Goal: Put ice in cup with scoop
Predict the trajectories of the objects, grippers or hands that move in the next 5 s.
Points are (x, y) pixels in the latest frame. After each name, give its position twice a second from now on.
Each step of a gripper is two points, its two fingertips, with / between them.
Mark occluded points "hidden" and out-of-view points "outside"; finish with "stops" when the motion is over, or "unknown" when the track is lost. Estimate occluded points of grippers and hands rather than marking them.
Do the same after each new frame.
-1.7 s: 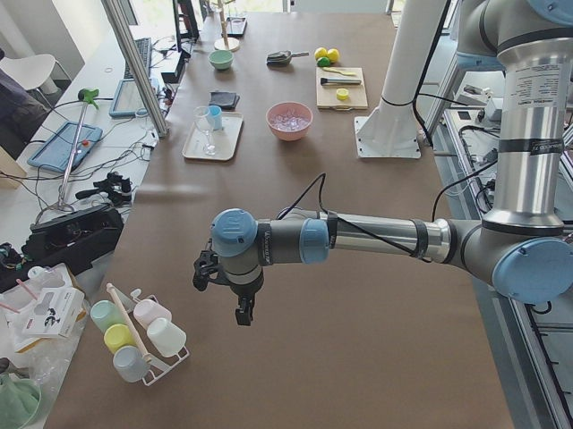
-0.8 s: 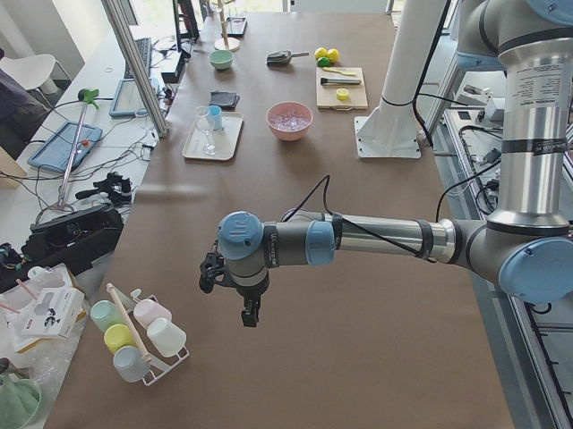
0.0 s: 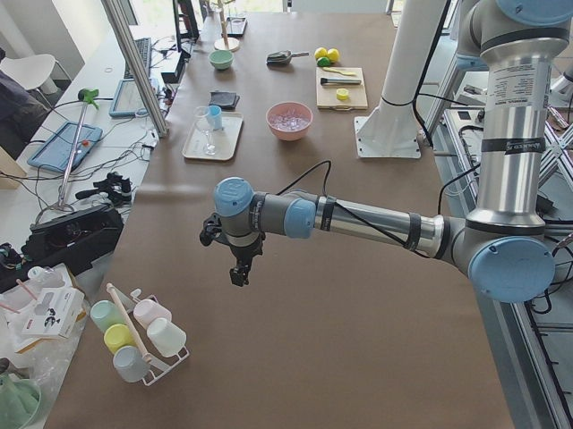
metal scoop: (283, 58) (283, 58) (283, 58) (283, 58) (283, 58) (283, 58) (283, 58) (277, 50) (269, 42) (260, 36) (263, 44)
robot's left gripper: (246, 283)/(259, 256) (238, 247)/(260, 232) (245, 213)/(268, 206) (252, 188)/(274, 183) (252, 181)/(274, 180) (255, 173)/(277, 173) (263, 161)/(284, 160) (271, 155)/(291, 151) (271, 151)/(291, 148) (273, 148)/(293, 145) (273, 146)/(293, 145)
robot's right gripper: (289, 8)/(291, 1) (288, 26)/(292, 21) (290, 45)/(294, 39) (294, 55)/(297, 47) (299, 60)/(300, 51) (302, 60)/(303, 54) (304, 60)/(304, 57) (301, 54)/(301, 52) (290, 40)/(289, 38) (284, 35)/(282, 33) (285, 28)/(283, 26)

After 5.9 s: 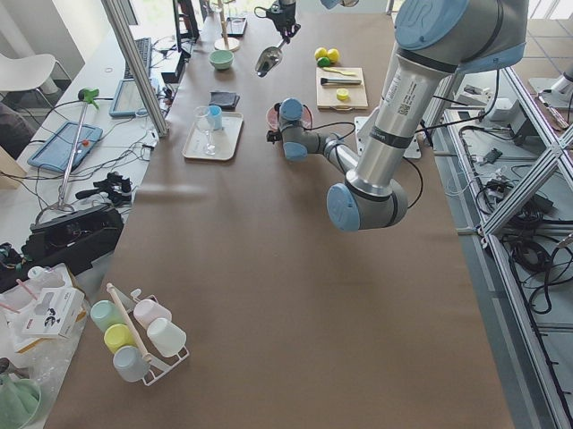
metal scoop: (269, 60) (277, 70) (284, 80) (288, 89) (288, 94) (288, 100) (288, 101) stops
robot's right gripper: (287, 44)/(284, 43) (301, 54)/(297, 53) (304, 56)/(300, 55) (301, 60)/(296, 59) (299, 67)/(295, 65) (299, 74)/(295, 73) (299, 78)/(295, 77) (298, 82)/(294, 81) (299, 89)/(295, 87) (302, 91)/(298, 90) (302, 95)/(298, 94)

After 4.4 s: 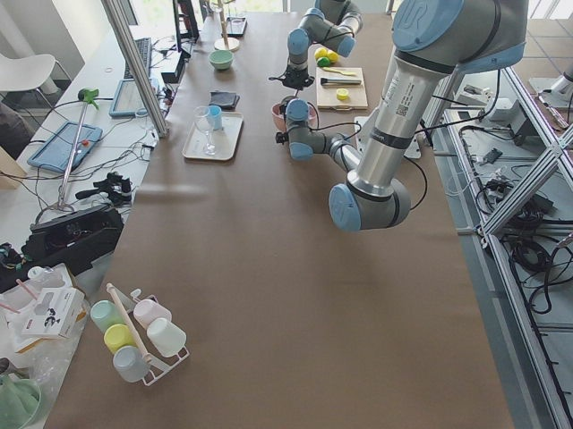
metal scoop: (290, 105) (287, 105) (283, 104) (278, 100) (267, 88) (256, 76) (244, 78) (232, 81) (223, 83) stops
robot's left gripper: (282, 143)/(301, 140) (282, 142)/(301, 138) (282, 142)/(301, 138) (282, 142)/(301, 138) (282, 144)/(302, 139) (283, 145)/(303, 141) (282, 151)/(302, 145) (281, 156)/(301, 148) (264, 166)/(284, 157) (239, 183)/(255, 169) (228, 226)/(238, 203)
robot's right gripper: (302, 90)/(298, 89) (302, 95)/(298, 94) (300, 94)/(296, 93) (296, 88)/(292, 88) (292, 83)/(288, 82) (279, 71)/(275, 70) (258, 70)/(255, 68) (248, 68)/(244, 66) (245, 66)/(242, 65) (243, 63)/(239, 61) (240, 58)/(237, 57)

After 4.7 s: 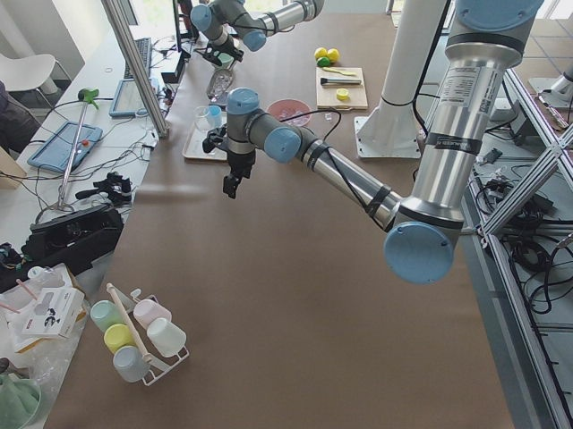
metal scoop: (220, 82) (222, 83) (223, 84) (222, 82) (220, 80) (229, 62) (243, 39) (253, 35) (261, 36) (270, 38) (275, 47)
robot's left gripper: (232, 196)/(246, 178) (225, 248)/(233, 223) (222, 294)/(229, 264) (231, 309)/(236, 279) (235, 308)/(240, 277) (239, 309)/(244, 278) (243, 305)/(248, 273) (242, 303)/(246, 272) (242, 302)/(247, 271) (242, 298)/(248, 268) (241, 297)/(247, 267)
robot's right gripper: (242, 61)/(238, 59) (240, 59)/(237, 57) (241, 58)/(237, 57) (240, 55)/(236, 54) (238, 56)/(234, 54) (244, 48)/(240, 47) (267, 32)/(265, 29) (287, 31)/(286, 29) (291, 37)/(291, 35) (292, 43)/(292, 41) (294, 46)/(294, 43)

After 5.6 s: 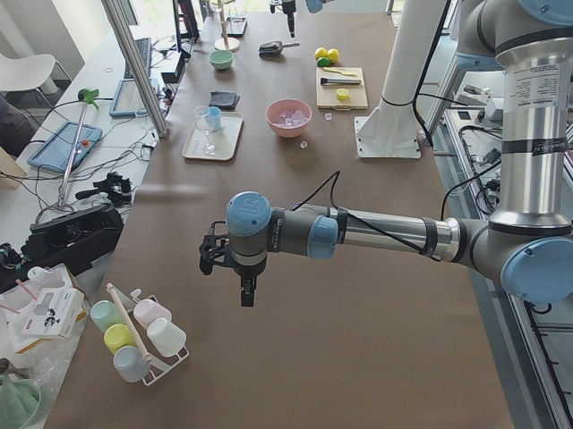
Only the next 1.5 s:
robot's right gripper: (292, 37)/(292, 30) (296, 17)/(295, 10) (297, 11)/(297, 4) (297, 11)/(297, 4)

